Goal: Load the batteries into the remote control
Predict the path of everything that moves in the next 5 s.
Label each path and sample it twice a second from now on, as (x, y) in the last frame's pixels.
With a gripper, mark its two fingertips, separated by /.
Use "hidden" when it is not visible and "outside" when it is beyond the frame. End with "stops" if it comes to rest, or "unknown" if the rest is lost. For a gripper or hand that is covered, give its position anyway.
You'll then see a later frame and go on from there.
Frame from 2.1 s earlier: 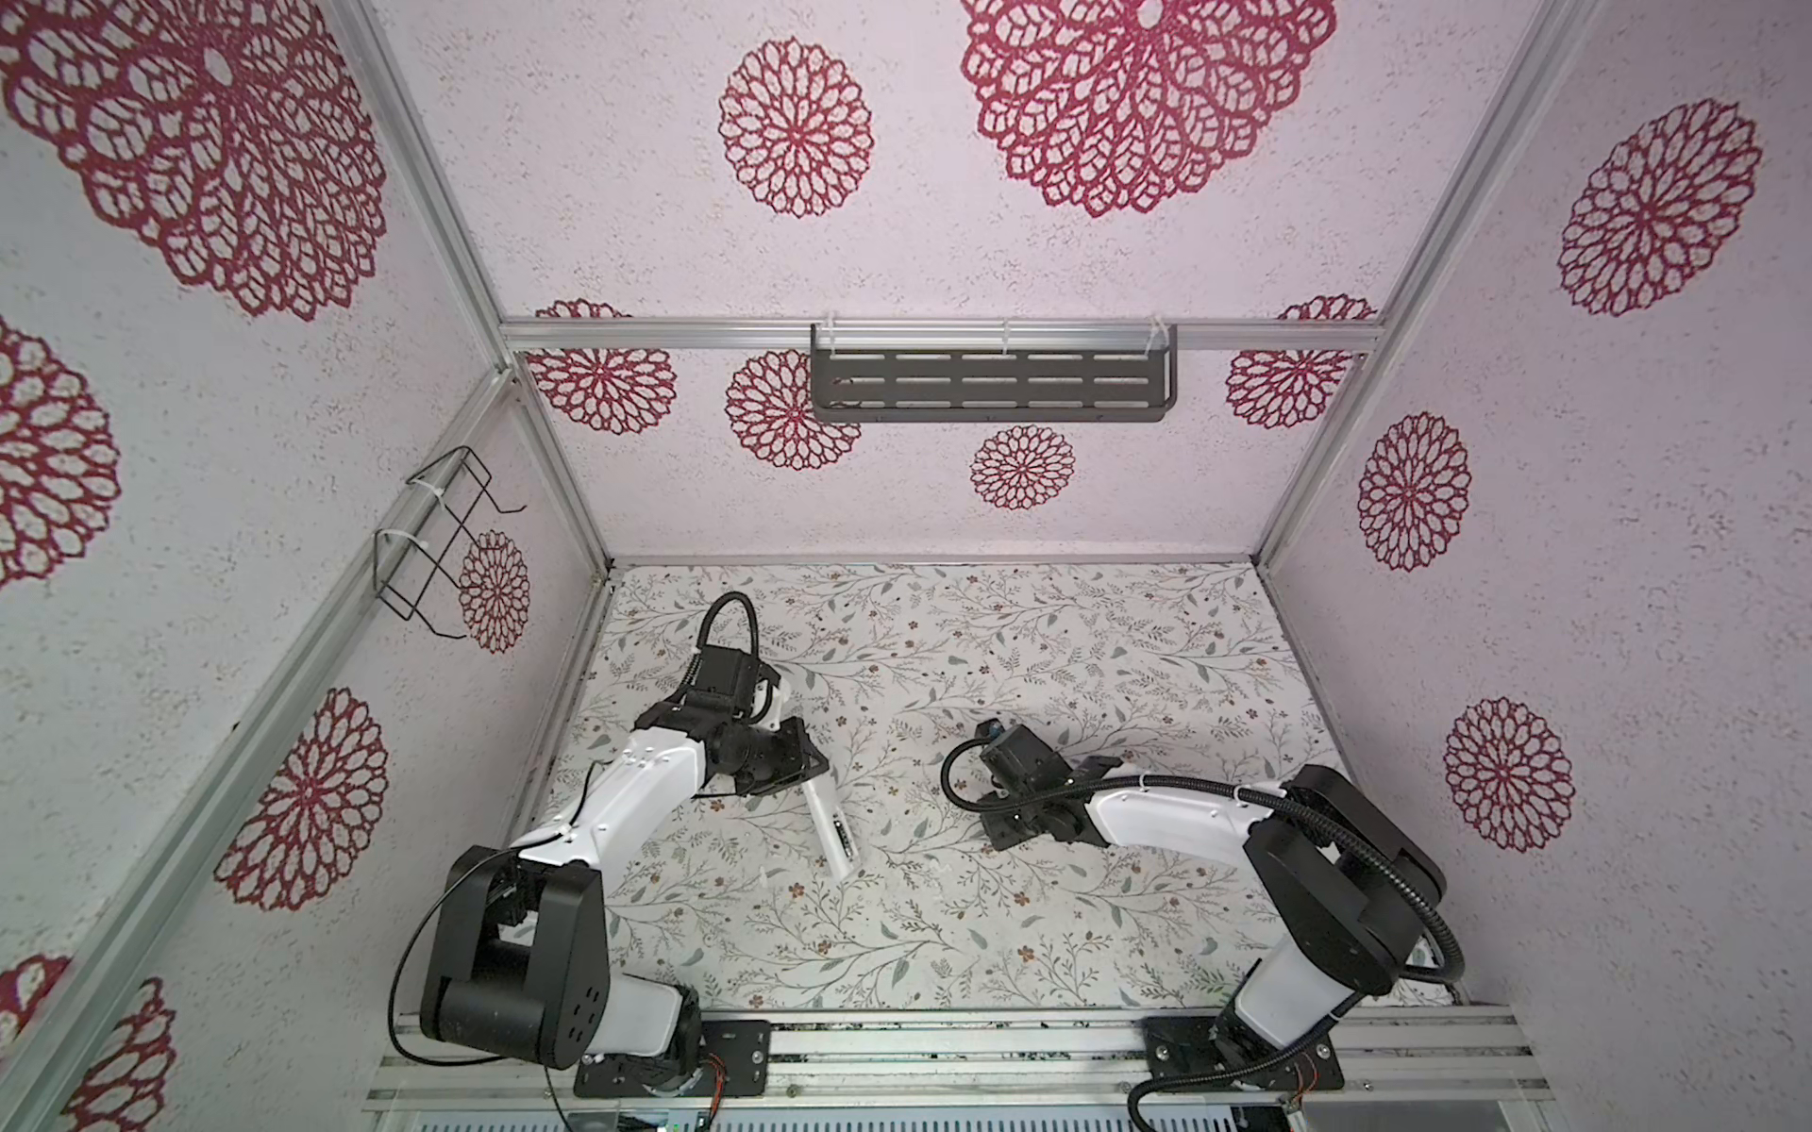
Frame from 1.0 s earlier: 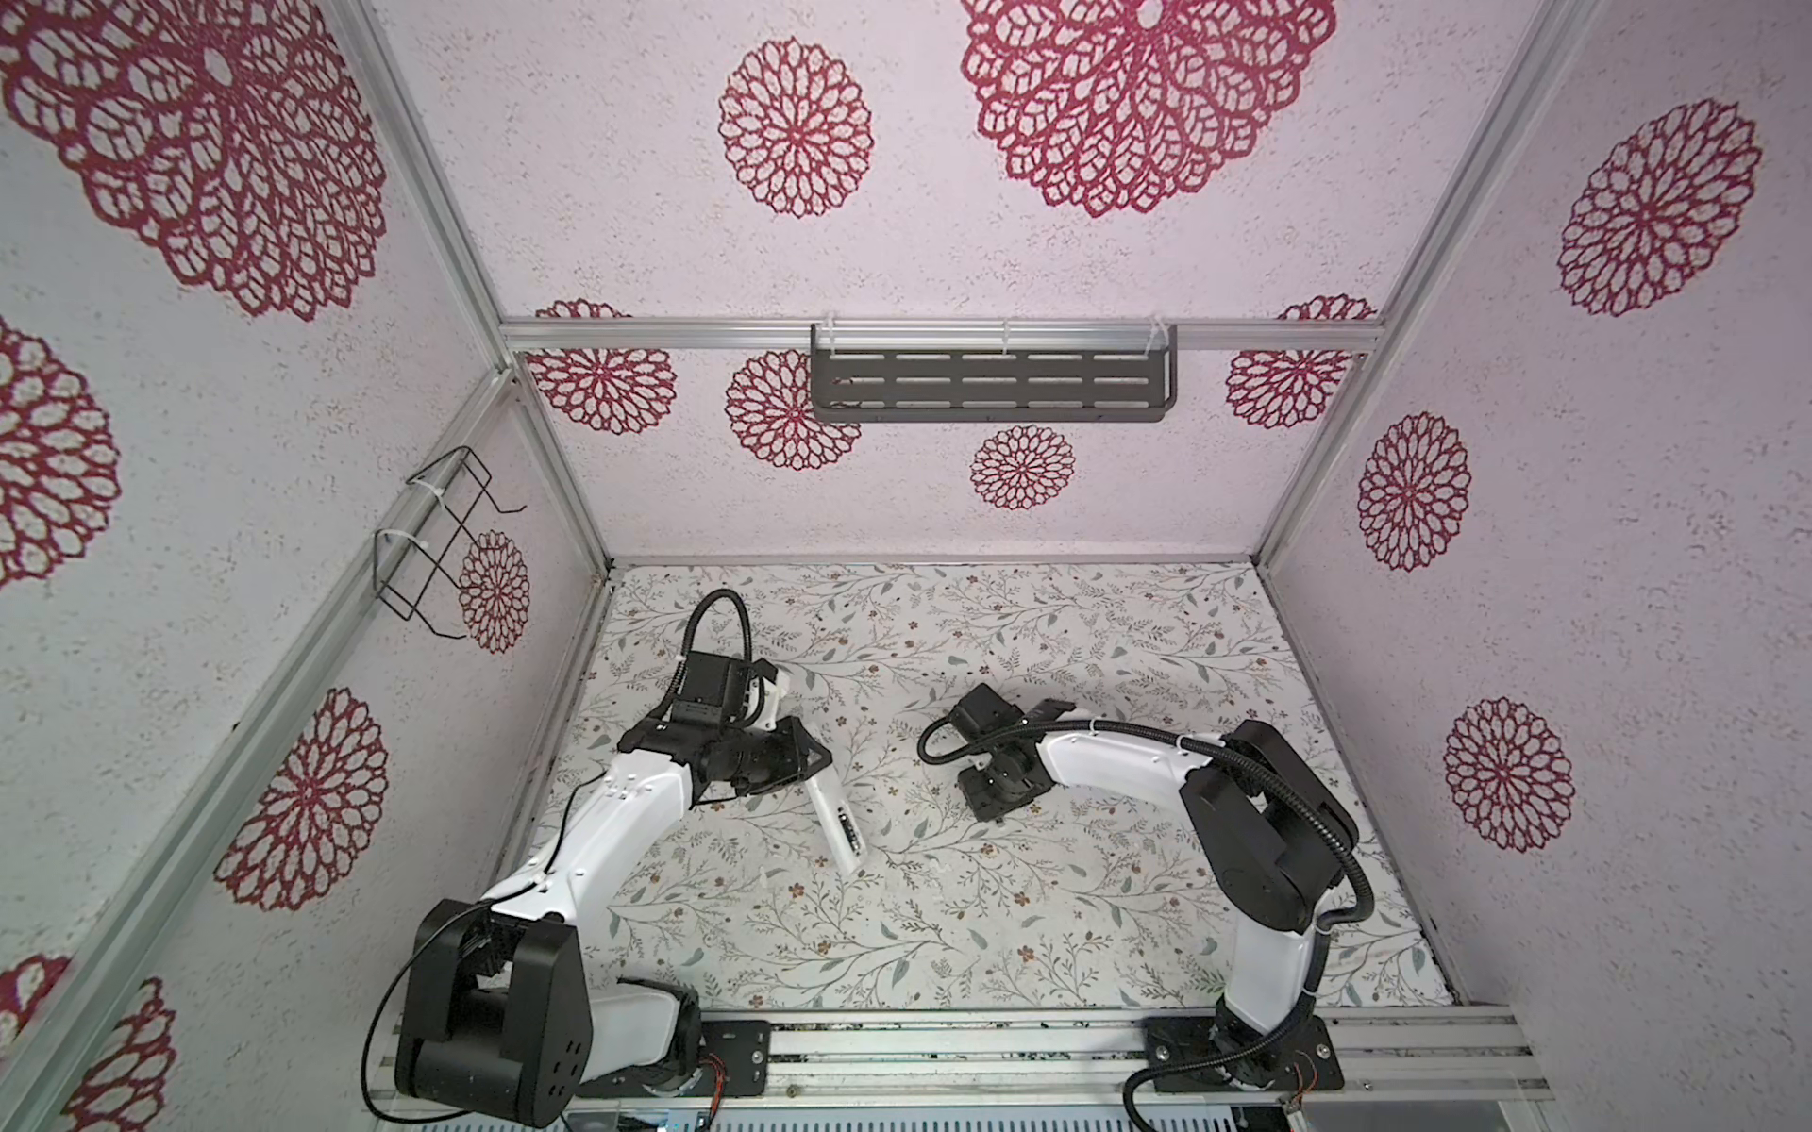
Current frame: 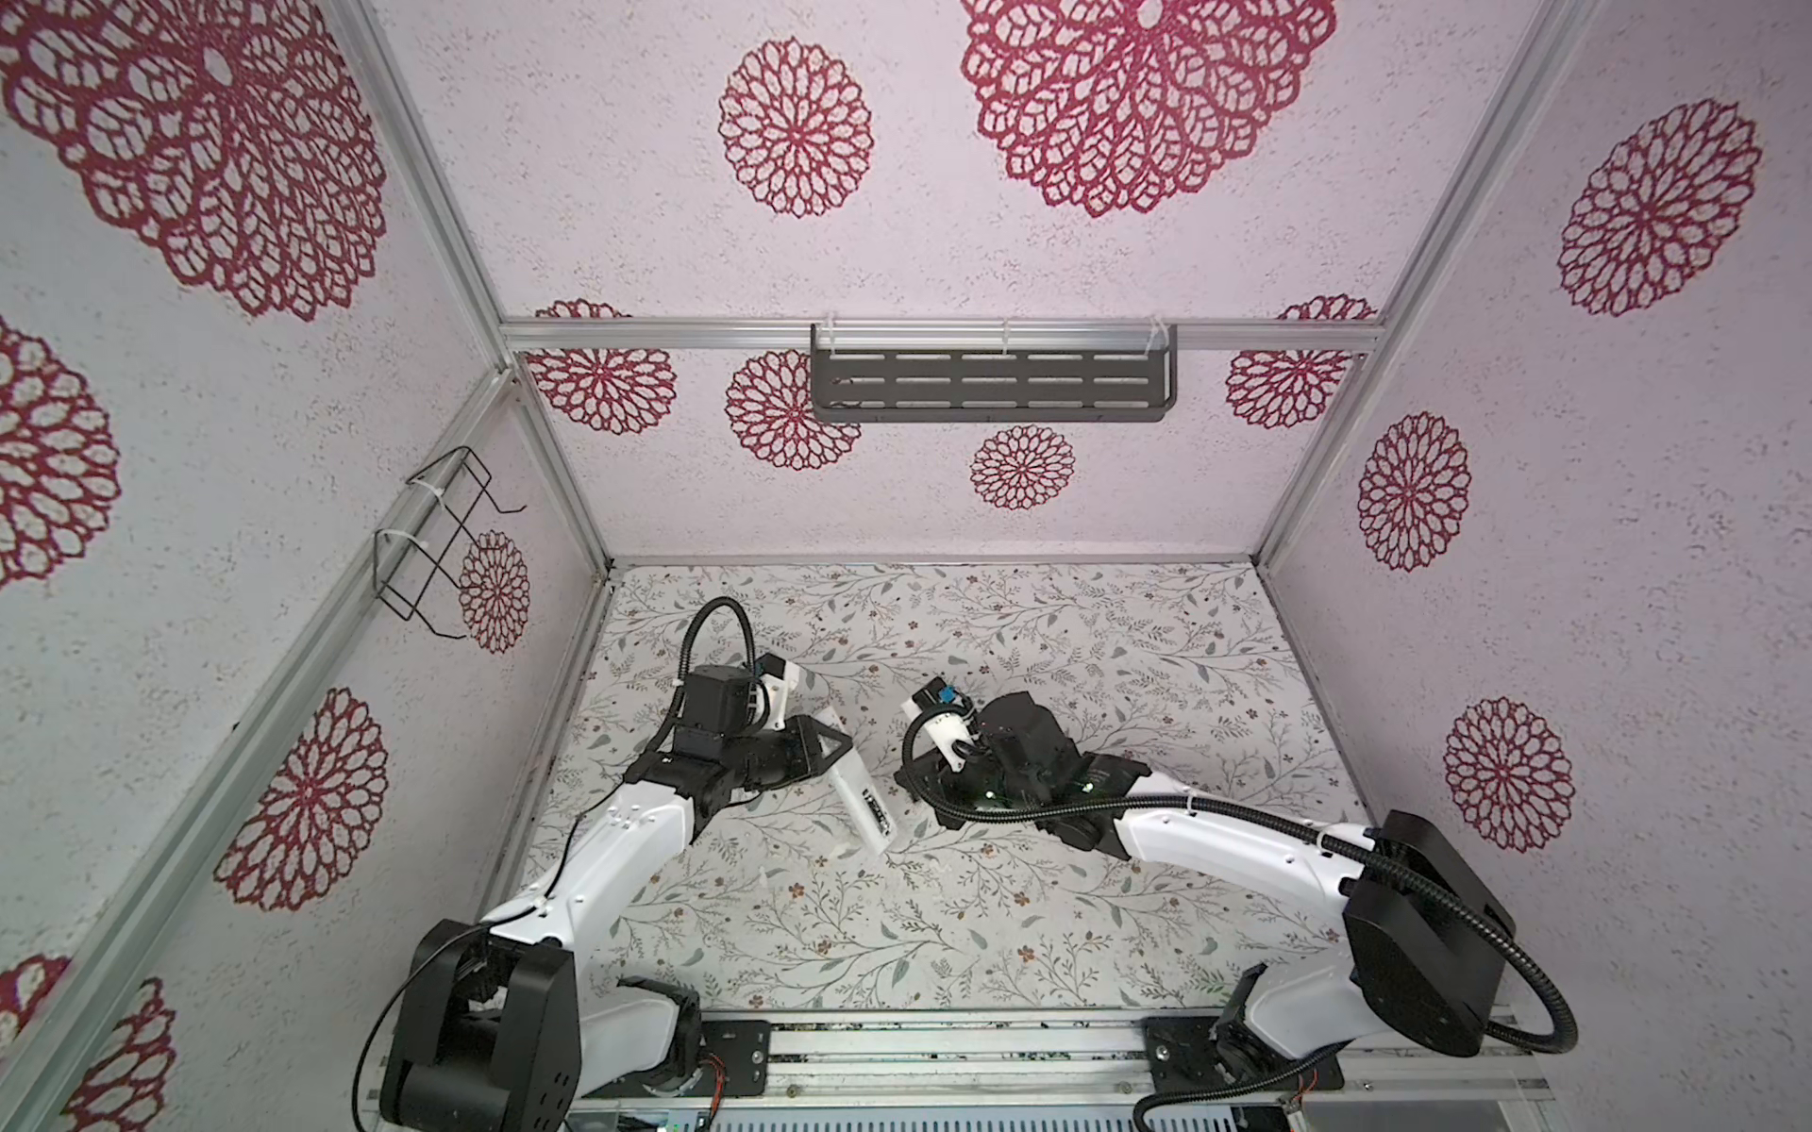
white remote control: (855, 784) (862, 752) (869, 749) (865, 747) (860, 747) (852, 744) (852, 739) stops
robot's left gripper: (842, 748)/(851, 744) (856, 723)/(864, 720) (855, 719)/(860, 716) (853, 714)/(857, 711) (847, 714)/(851, 711) stops
robot's right gripper: (898, 777)/(902, 772) (886, 793)/(889, 788) (889, 774)/(892, 768) (889, 777)/(893, 771) (877, 778)/(880, 773) (870, 777)/(874, 771) (868, 775)/(877, 763) (867, 770)/(880, 755) (867, 766)/(881, 748) (867, 755)/(882, 736) (861, 747)/(884, 718)

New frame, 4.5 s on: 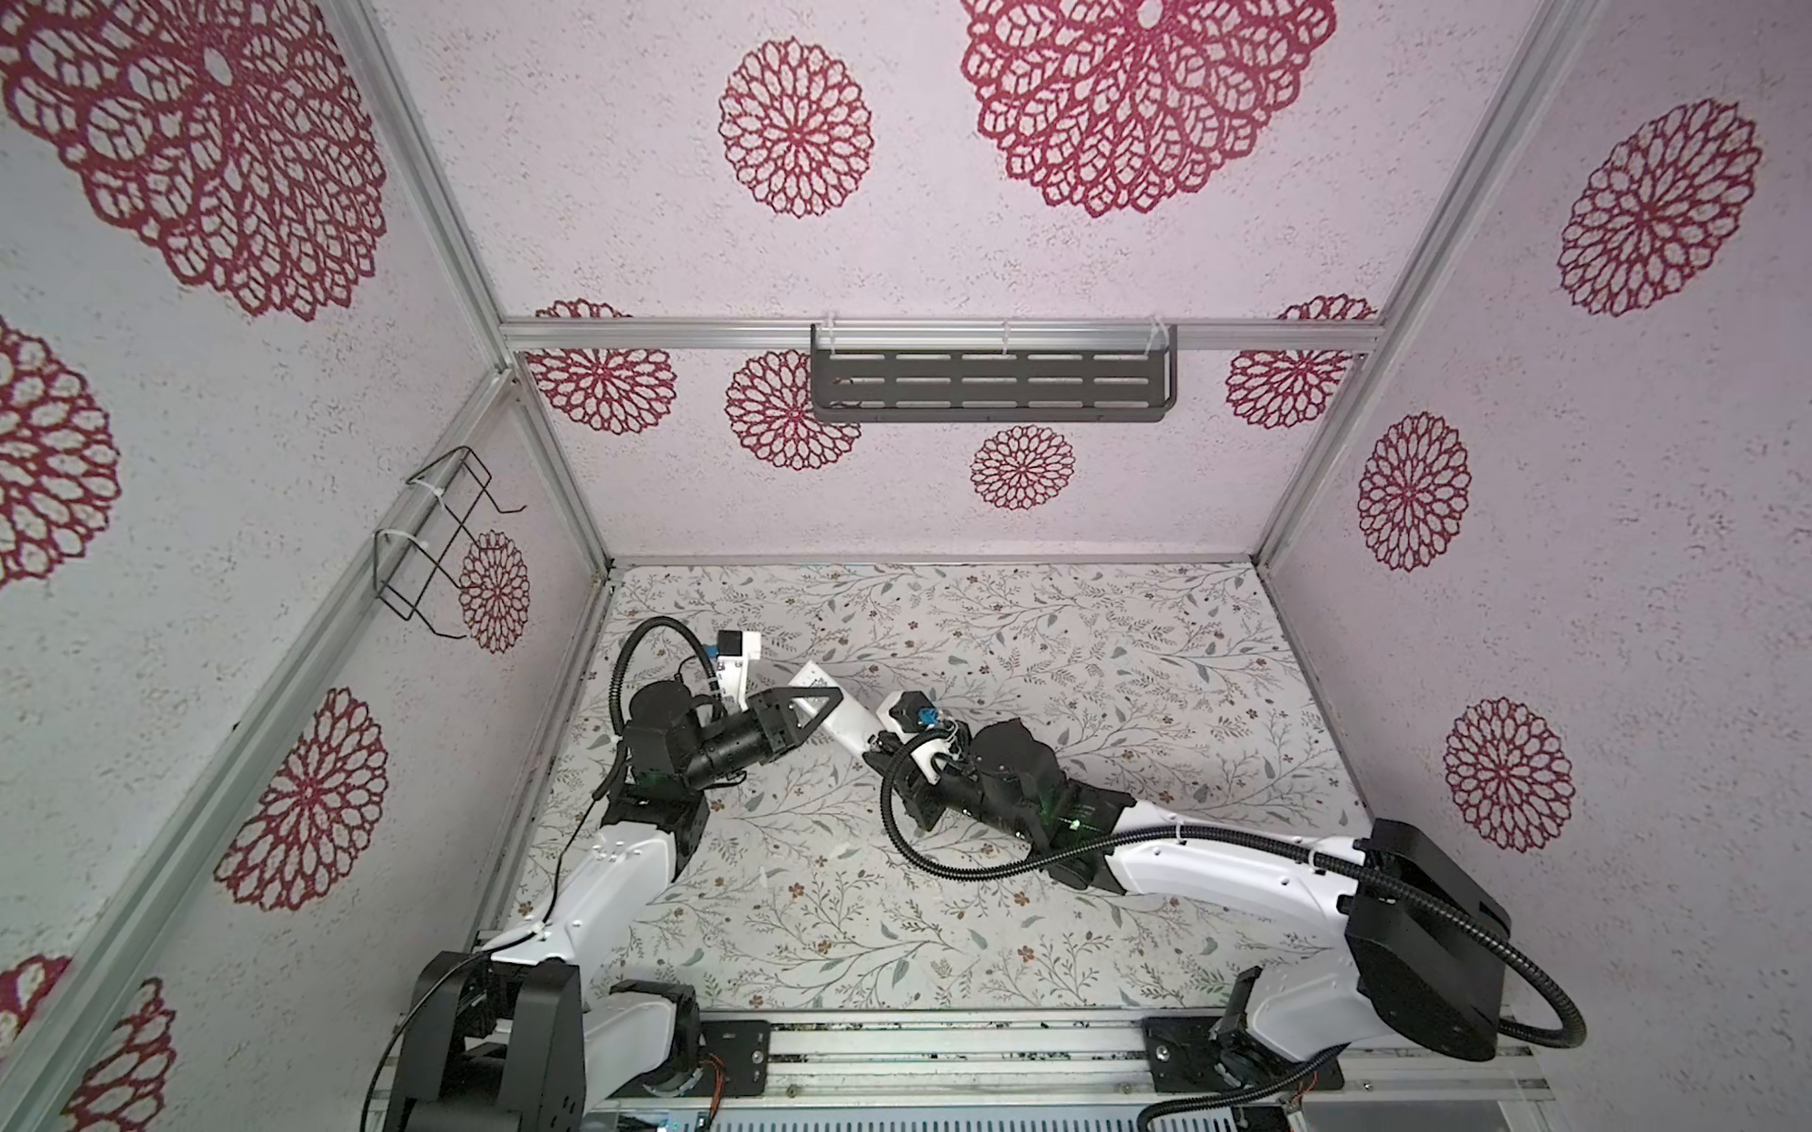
robot's left gripper: (837, 700)/(841, 696) (840, 703)/(843, 699) (838, 700)/(842, 696) (837, 690)/(840, 687) (833, 690)/(837, 687) (824, 690)/(828, 687) (821, 689)/(825, 686) (818, 688)/(822, 685) (814, 690)/(818, 687) stops
robot's right gripper: (867, 755)/(882, 736) (861, 747)/(884, 718) (890, 717)/(934, 682) (911, 717)/(950, 726) (886, 719)/(915, 739) (865, 727)/(895, 747) (862, 732)/(891, 751) (862, 729)/(887, 746) (859, 733)/(880, 747) (863, 744)/(879, 752) (866, 749)/(878, 755)

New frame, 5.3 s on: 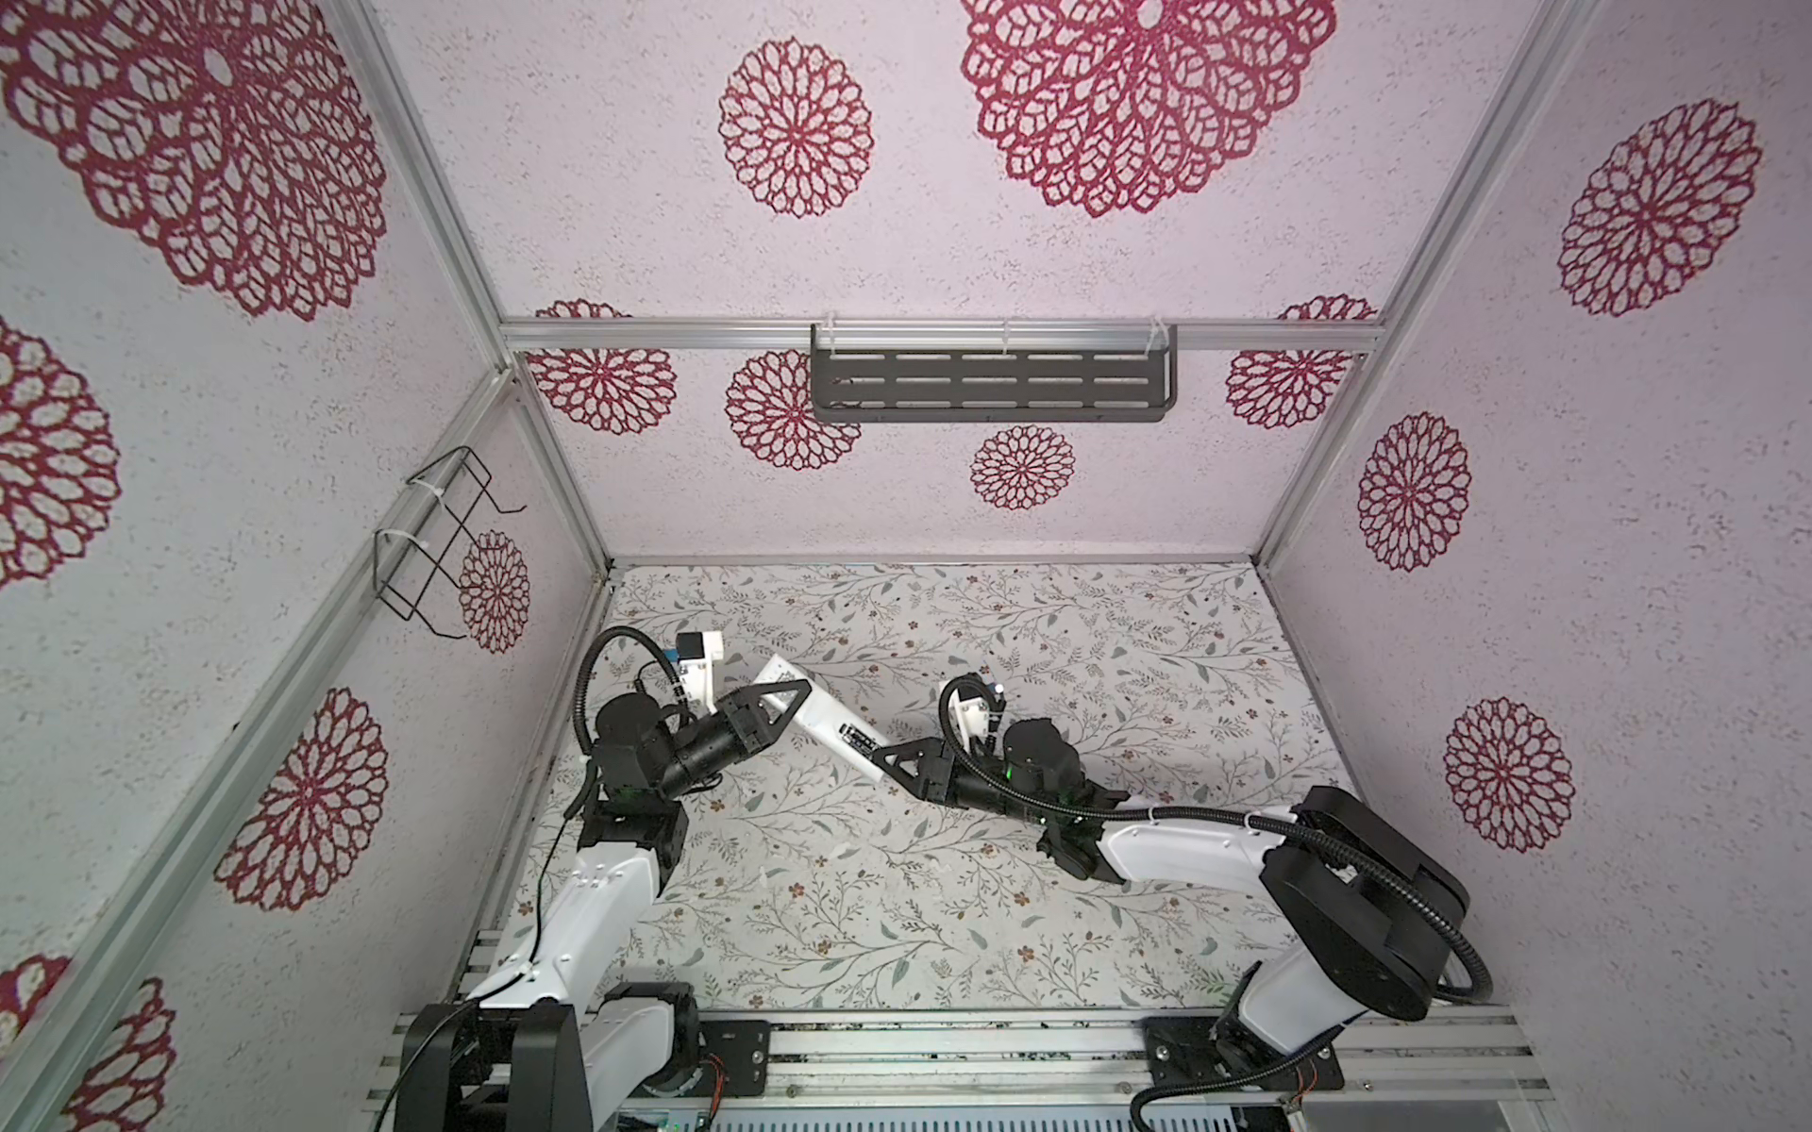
white remote control: (830, 722) (827, 713) (835, 721) (877, 771) (888, 795) (889, 798) (888, 796) (886, 793) (886, 792) (872, 777) (854, 757)
small black battery: (861, 741) (861, 736) (869, 749) (900, 813) (906, 838) (906, 841) (905, 839) (903, 838) (903, 838) (892, 816) (878, 791)
robot's left gripper: (801, 688)/(805, 684) (800, 685)/(804, 682) (810, 692)/(814, 689) (875, 728)/(879, 729) (886, 756)/(890, 758) (886, 758)/(891, 760) (885, 756)/(890, 758) (884, 754)/(889, 756) (883, 752)/(888, 754) (869, 742)/(875, 742) (837, 718)/(844, 716)
robot's right gripper: (875, 757)/(888, 762) (919, 740)/(945, 743) (988, 726)/(1037, 727) (969, 759)/(1009, 742) (923, 818)/(943, 774) (903, 838)/(921, 795) (896, 830)/(909, 797) (892, 827)/(902, 801) (889, 829)/(904, 793) (917, 774)/(943, 730) (1005, 739)/(1063, 729)

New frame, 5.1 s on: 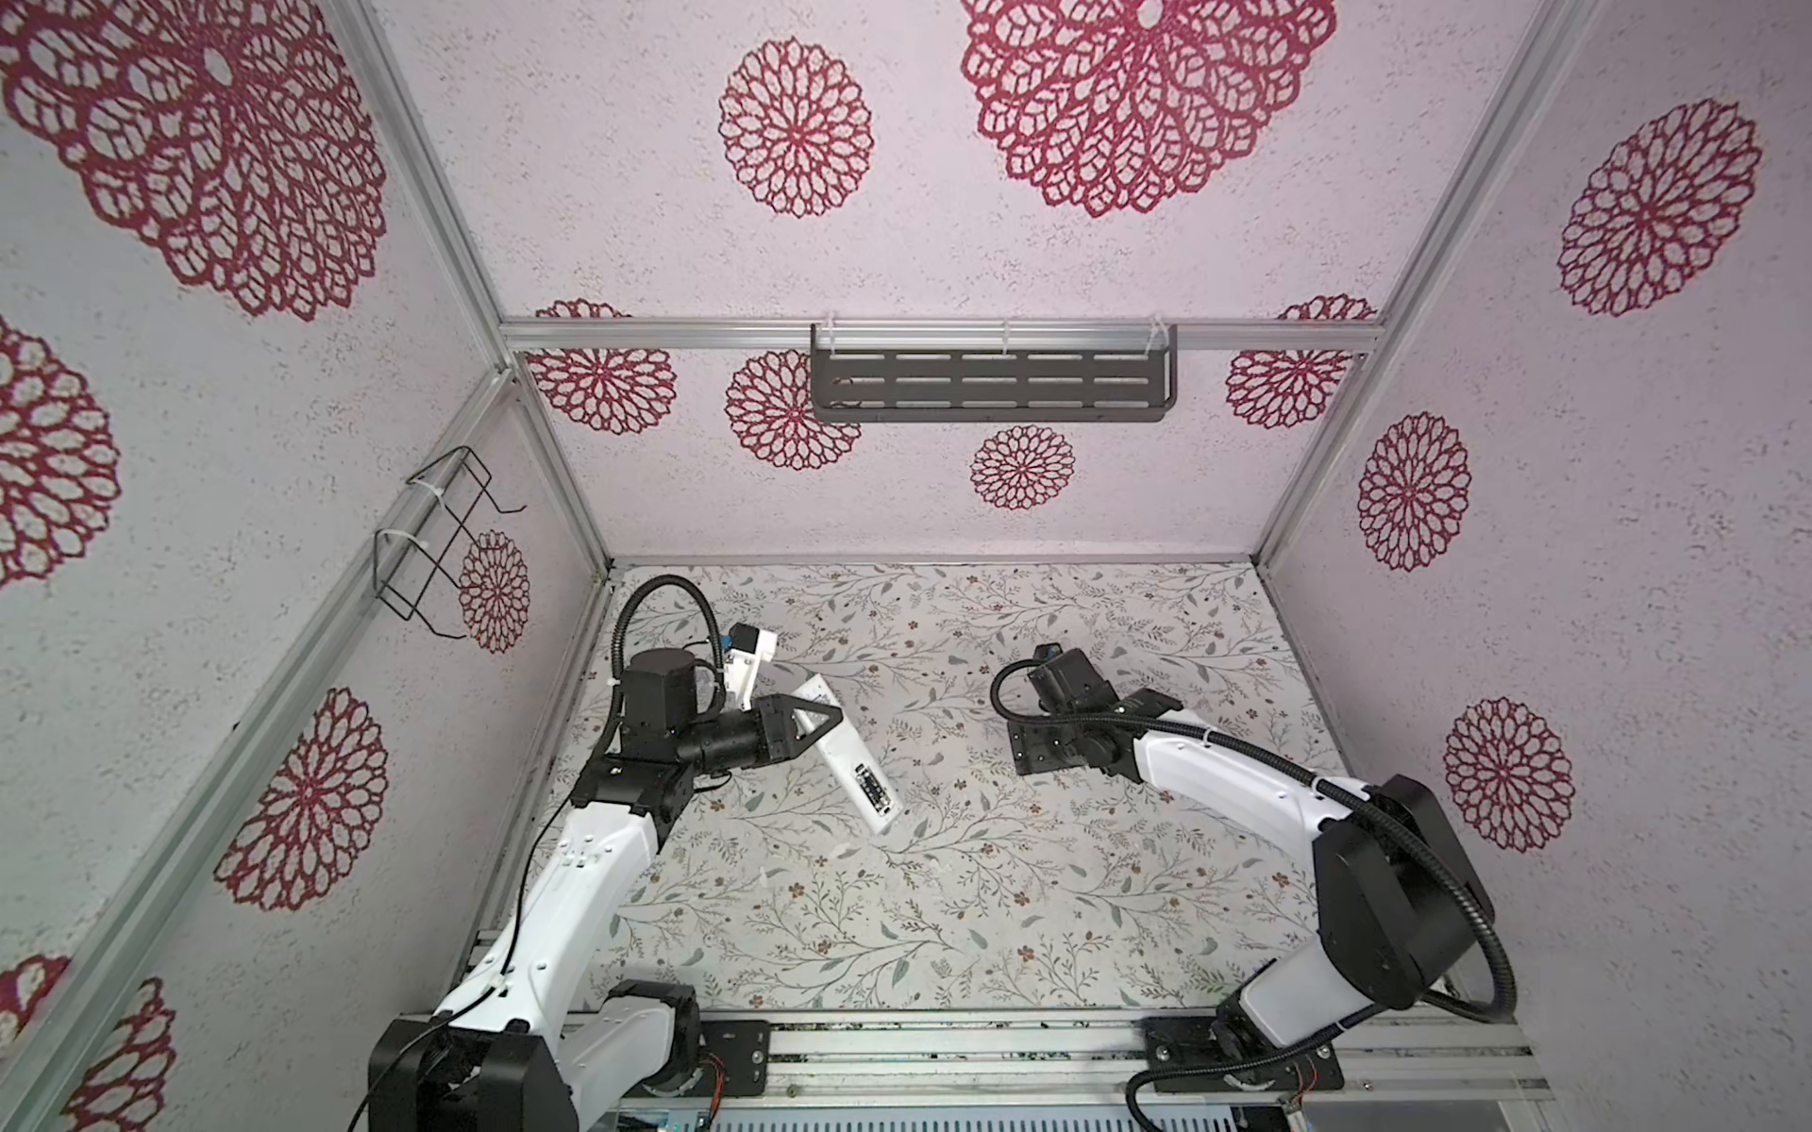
robot's right gripper: (1018, 746)/(1075, 737) (1020, 757)/(1065, 749) (1015, 747)/(1050, 743) (1018, 744)/(1047, 740) (1023, 752)/(1049, 748) (1027, 753)/(1046, 751) (1016, 766)/(1032, 761) (995, 770)/(1010, 764) (976, 767)/(991, 760) (943, 770)/(956, 759) (910, 770)/(921, 757)

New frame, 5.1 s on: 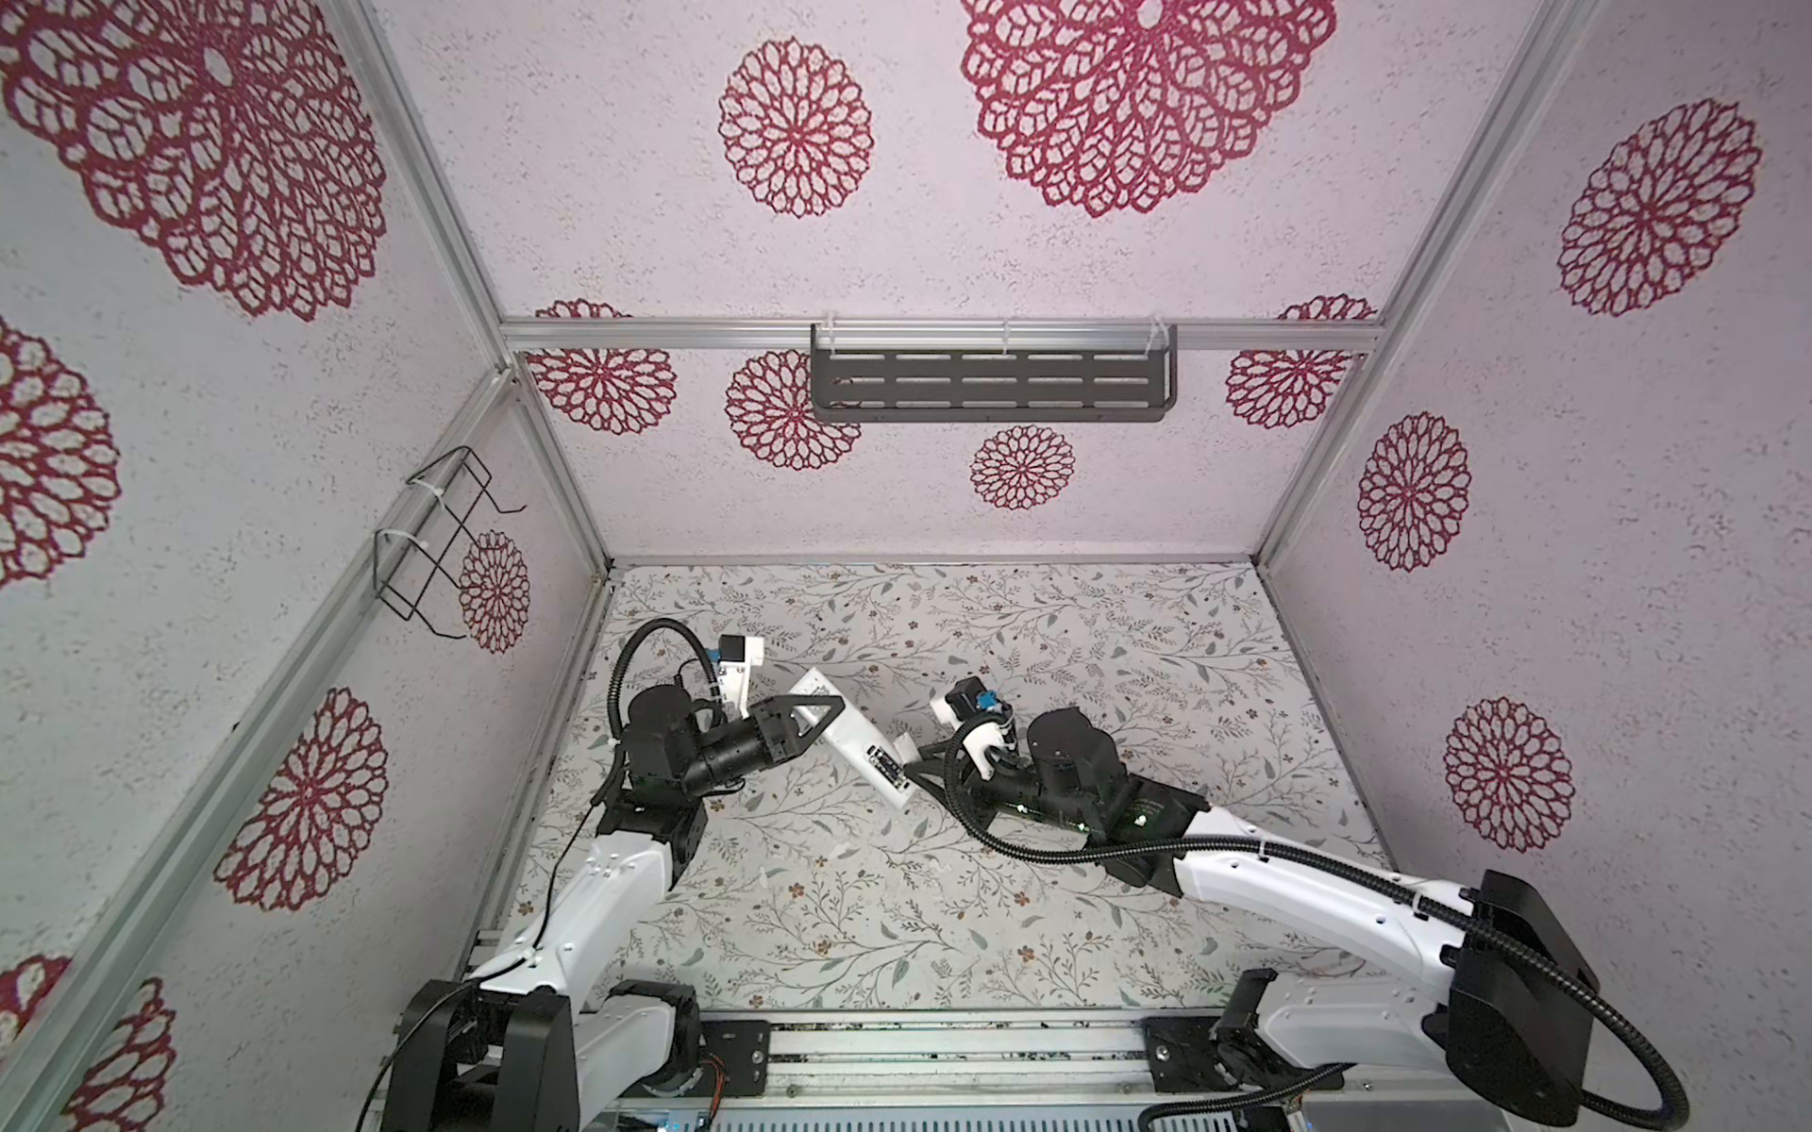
robot's right gripper: (906, 770)/(917, 756) (893, 776)/(904, 761) (889, 774)/(900, 759) (892, 769)/(903, 754) (892, 770)/(903, 754) (891, 774)/(904, 755) (891, 776)/(908, 752) (891, 784)/(912, 754) (903, 773)/(936, 727) (896, 747)/(927, 719) (888, 752)/(920, 728)

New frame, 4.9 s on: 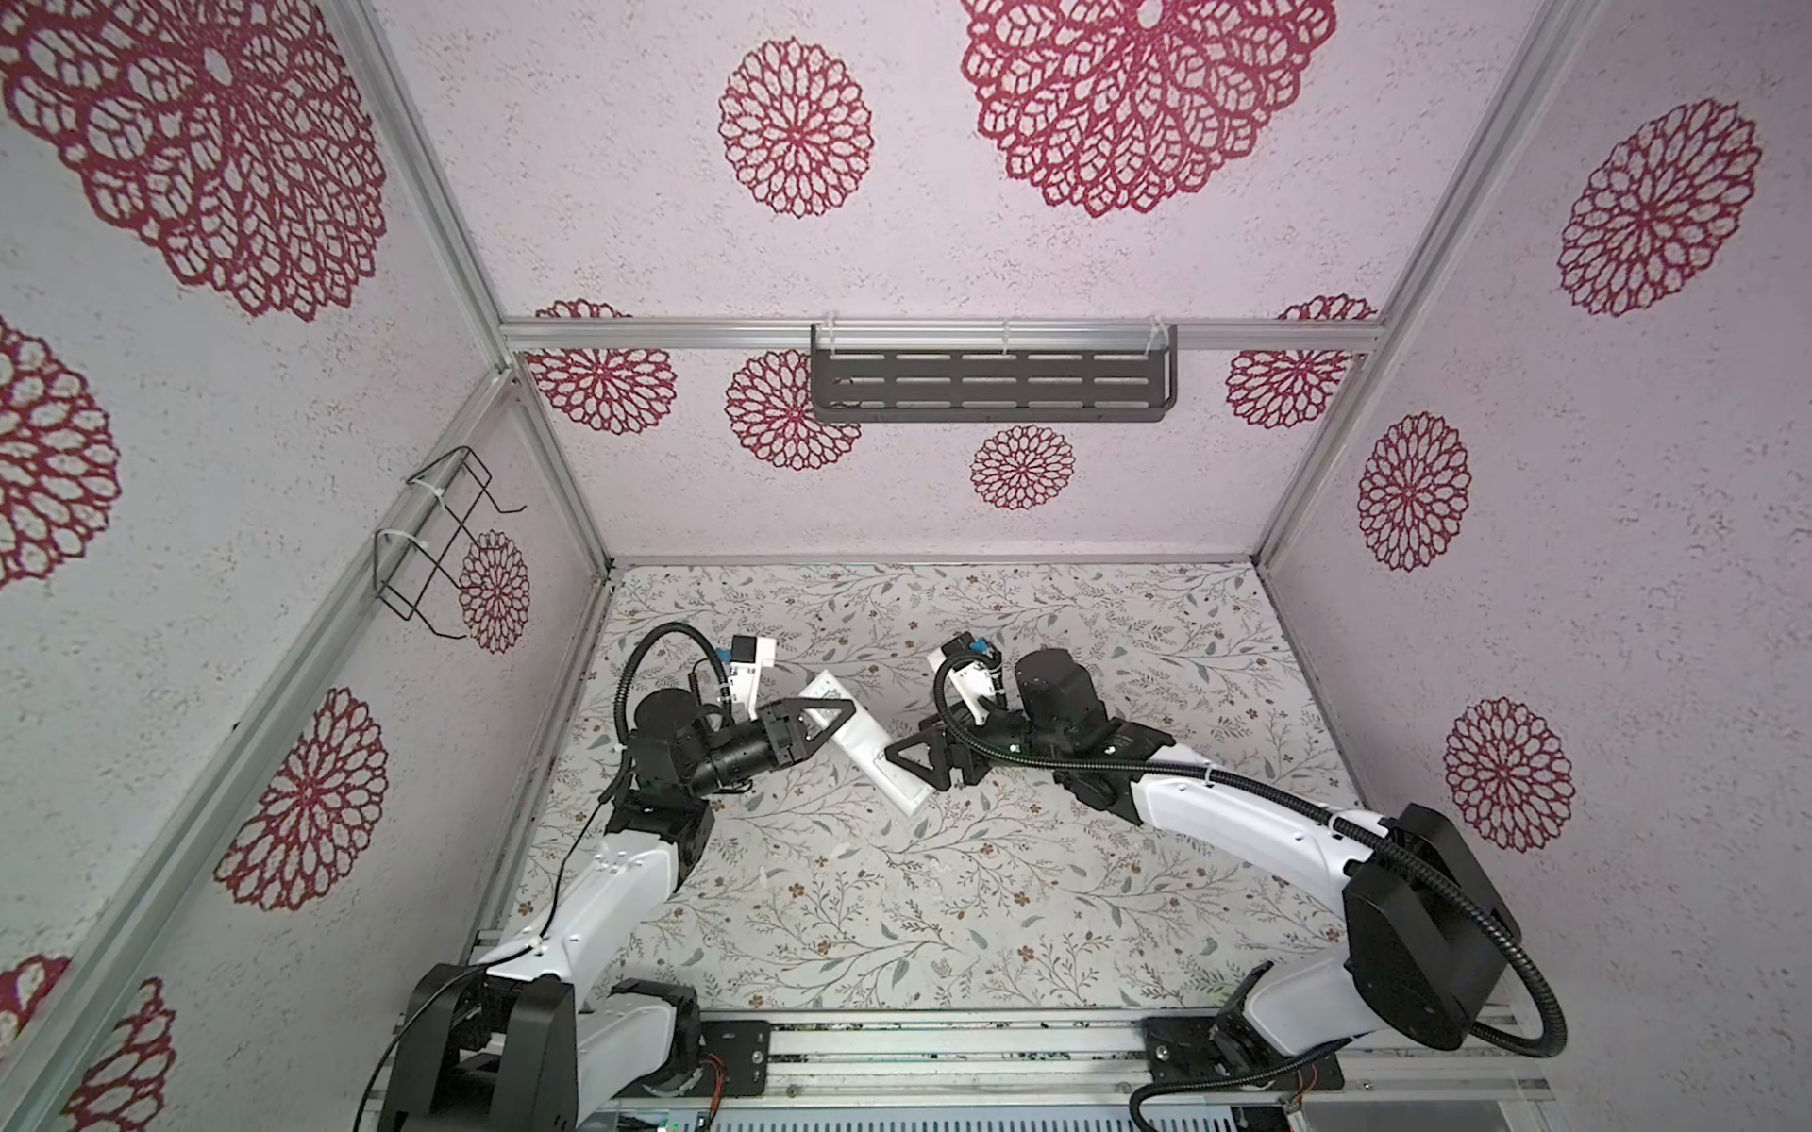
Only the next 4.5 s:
white remote control: (869, 741) (869, 741) (869, 741) (869, 741) (864, 742) (854, 744) (849, 744) (847, 744) (879, 706) (894, 687)
white battery cover: (900, 775) (900, 775) (900, 775) (899, 775) (892, 777) (882, 781) (875, 783) (872, 784) (894, 754) (903, 738)
robot's left gripper: (850, 711)/(853, 708) (850, 711)/(853, 709) (849, 711)/(853, 708) (849, 710)/(853, 708) (848, 711)/(852, 708) (834, 722)/(841, 717) (834, 724)/(841, 719) (835, 717)/(843, 711) (835, 689)/(854, 681) (889, 680)/(895, 684)
robot's right gripper: (888, 752)/(920, 728) (889, 754)/(921, 730) (889, 752)/(921, 729) (904, 755)/(935, 730) (918, 769)/(953, 745) (884, 781)/(927, 739) (865, 806)/(898, 769) (865, 803)/(886, 777) (891, 768)/(904, 756) (892, 744)/(895, 739)

